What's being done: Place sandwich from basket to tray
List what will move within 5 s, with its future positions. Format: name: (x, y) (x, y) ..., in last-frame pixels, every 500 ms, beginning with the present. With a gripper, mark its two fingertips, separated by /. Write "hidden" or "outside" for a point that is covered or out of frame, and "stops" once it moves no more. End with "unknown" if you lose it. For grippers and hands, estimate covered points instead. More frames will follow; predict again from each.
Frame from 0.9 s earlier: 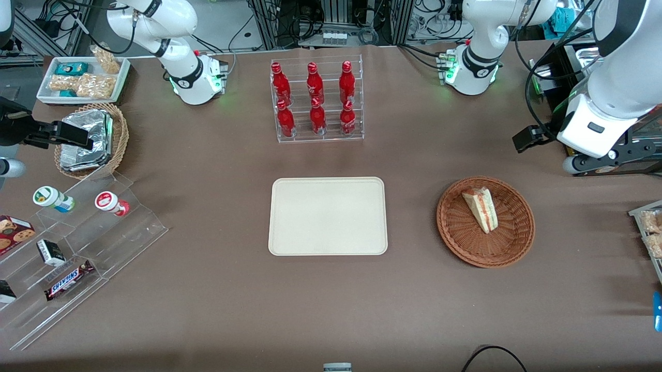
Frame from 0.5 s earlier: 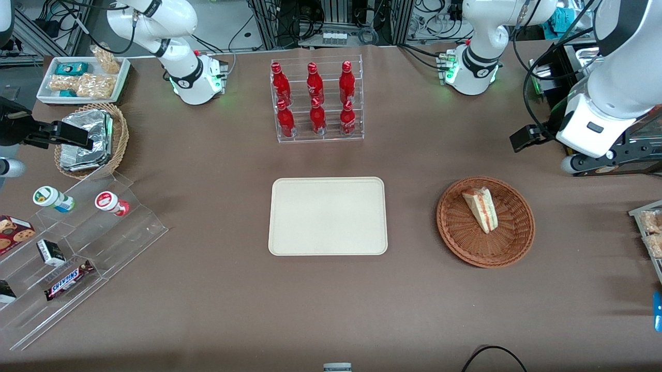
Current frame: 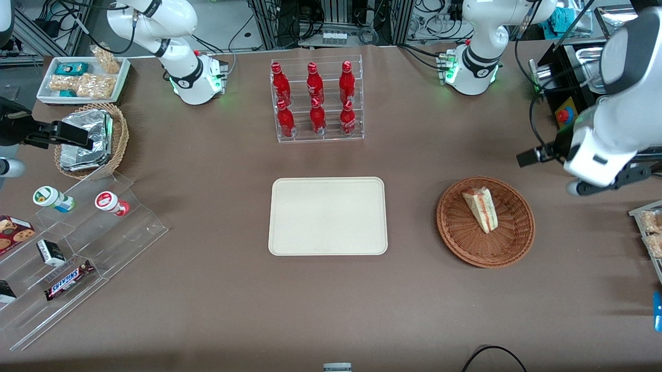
wrapped triangular sandwich: (480, 209) (480, 209) (480, 209) (480, 209) (479, 211) (453, 209) (402, 201) (341, 199) stops
gripper: (521, 163)/(559, 151) (498, 202)/(528, 190) (485, 213)/(507, 196) (472, 216)/(493, 199) (472, 210)/(485, 201) (476, 207)/(481, 204) (399, 187)/(405, 186) (338, 190)/(342, 189) (328, 198)/(343, 196) (353, 202)/(383, 196) (460, 178)/(496, 173)

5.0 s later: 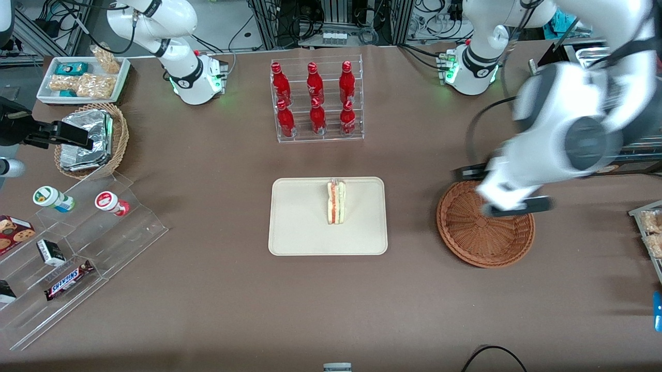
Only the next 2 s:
gripper: (460, 178)/(496, 173) (554, 161)/(591, 155) (550, 142)/(591, 139) (540, 139)/(581, 131) (534, 137)/(576, 128)

